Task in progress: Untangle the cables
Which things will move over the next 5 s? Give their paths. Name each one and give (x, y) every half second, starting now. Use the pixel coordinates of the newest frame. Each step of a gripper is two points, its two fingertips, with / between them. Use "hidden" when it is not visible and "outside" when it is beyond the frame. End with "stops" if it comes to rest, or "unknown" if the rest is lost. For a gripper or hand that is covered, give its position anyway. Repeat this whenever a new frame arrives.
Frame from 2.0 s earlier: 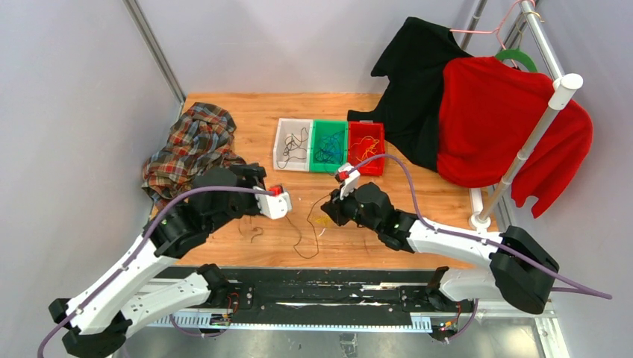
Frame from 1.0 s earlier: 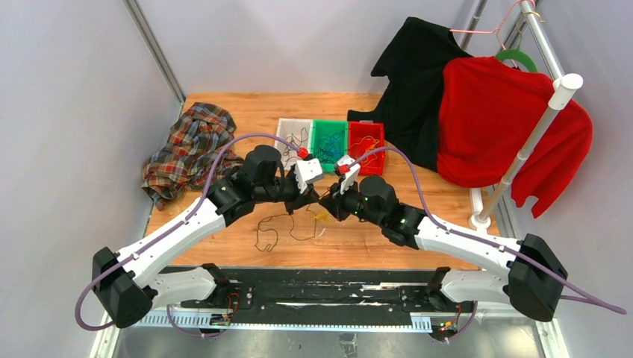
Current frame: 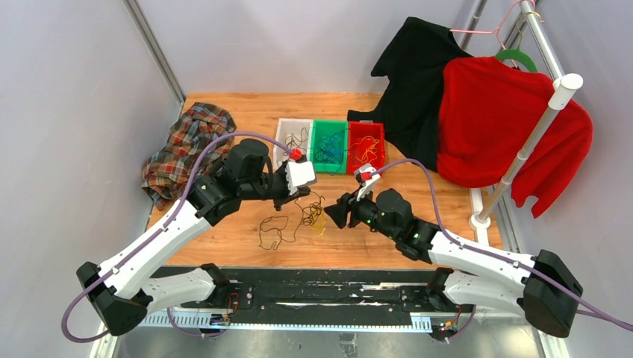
long black cable: (281, 226) (280, 225) (280, 223) (285, 220) (291, 205) (274, 188) (265, 198) (271, 208) stops
coiled black cable: (312, 211) (307, 207) (310, 198) (314, 195) (305, 173) (280, 157) (279, 179) (286, 187) (290, 184) stops
yellow cable: (318, 222) (309, 224) (311, 212) (321, 204) (348, 207) (374, 185) (372, 155) (367, 152) stops
yellow cable: (314, 218) (305, 220) (306, 213) (313, 202) (306, 185) (283, 182) (286, 207) (293, 211) (295, 208) (296, 205) (308, 199)
robot's left gripper: (310, 193)/(310, 193) (310, 189)/(310, 189) (311, 184)/(311, 184) (310, 182)/(310, 182) (292, 147)/(292, 147) (261, 130)/(261, 130) (270, 159)/(270, 159) (274, 166)/(274, 166) (279, 163)/(279, 163) stops
robot's right gripper: (325, 208)/(336, 201) (313, 213)/(326, 202) (306, 212)/(317, 203) (319, 204)/(320, 204) (359, 209)/(360, 209) (380, 196)/(380, 196) (376, 141)/(376, 141) (362, 126)/(375, 126) (328, 180)/(343, 168) (305, 197)/(317, 180) (304, 184)/(304, 184)

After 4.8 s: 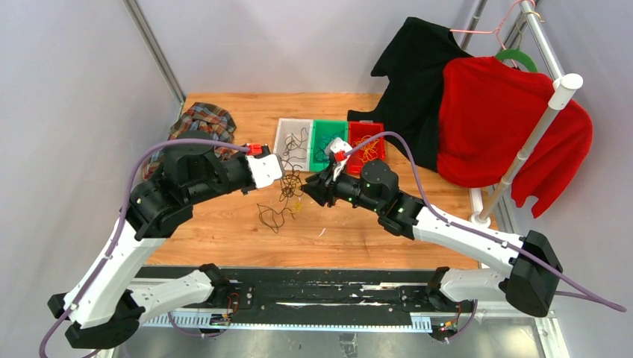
long black cable: (275, 207) (275, 203) (274, 195) (275, 200) (276, 205) (278, 206) (279, 207) (279, 205) (278, 203) (273, 195) (272, 185)
coiled black cable: (290, 183) (298, 172) (281, 175) (273, 181) (277, 183) (286, 184) (286, 182) (293, 176) (308, 178) (357, 183) (365, 178)
yellow cable: (297, 203) (334, 190) (367, 179) (369, 152) stops
robot's left gripper: (281, 160)/(281, 160) (273, 152)/(273, 152) (260, 140)/(260, 140) (265, 151)/(265, 151) (270, 158)/(270, 158) (275, 159)/(275, 159) (277, 159)/(277, 159) (277, 159)/(277, 159) (272, 155)/(272, 155) (261, 136)/(261, 136) (256, 122)/(256, 122)
robot's right gripper: (300, 187)/(304, 181) (343, 178)/(343, 178) (386, 174)/(386, 174) (382, 126)/(383, 126) (366, 118)/(386, 117) (321, 174)/(337, 157) (285, 194)/(298, 172) (289, 169)/(290, 167) (320, 178)/(320, 178) (372, 173)/(372, 173) (367, 164)/(367, 164)

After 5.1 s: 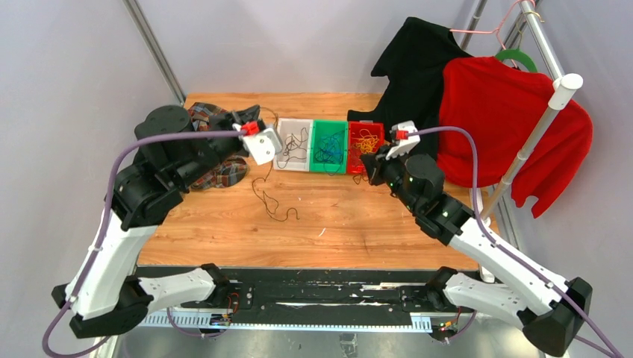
long black cable: (272, 182) (271, 175) (268, 174) (269, 161) (287, 105) (283, 112) (286, 119) (292, 120) (301, 114) (296, 133) (294, 142)
coiled black cable: (361, 175) (332, 167) (310, 157) (292, 149) stops
robot's left gripper: (259, 108)/(259, 108) (240, 100)/(240, 100) (235, 110)/(235, 110) (257, 77)/(257, 77) outside outside (279, 11)/(279, 11) (296, 34)/(296, 34) (314, 37)/(314, 37) (294, 81)/(294, 81) (290, 100)/(290, 100)
robot's right gripper: (361, 155)/(362, 155) (301, 114)/(301, 114) (283, 131)/(299, 124) (299, 122)/(319, 114) (325, 126)/(346, 120) (333, 138)/(354, 133) (335, 139)/(355, 134) (344, 141)/(364, 137) (351, 140)/(371, 138) stops

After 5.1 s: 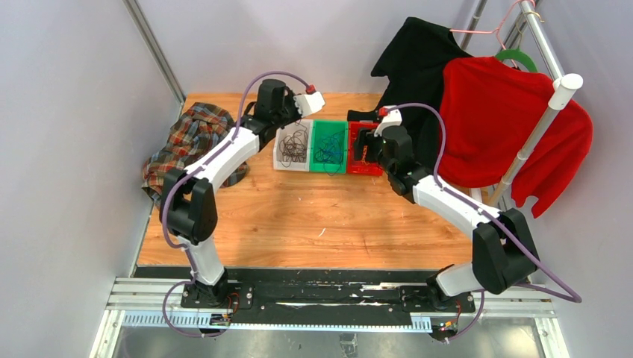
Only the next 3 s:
robot's left gripper: (290, 107)/(290, 107) (293, 132)/(293, 132) (285, 121)/(298, 143) (230, 134)/(255, 150) (231, 181)/(256, 190) (226, 180)/(252, 185) (221, 172)/(248, 174)
robot's right gripper: (355, 143)/(375, 141) (361, 143)/(382, 142) (368, 144)/(390, 144) (408, 165)/(433, 168) (446, 185)/(469, 195) (424, 187)/(448, 190) (420, 180)/(444, 182)

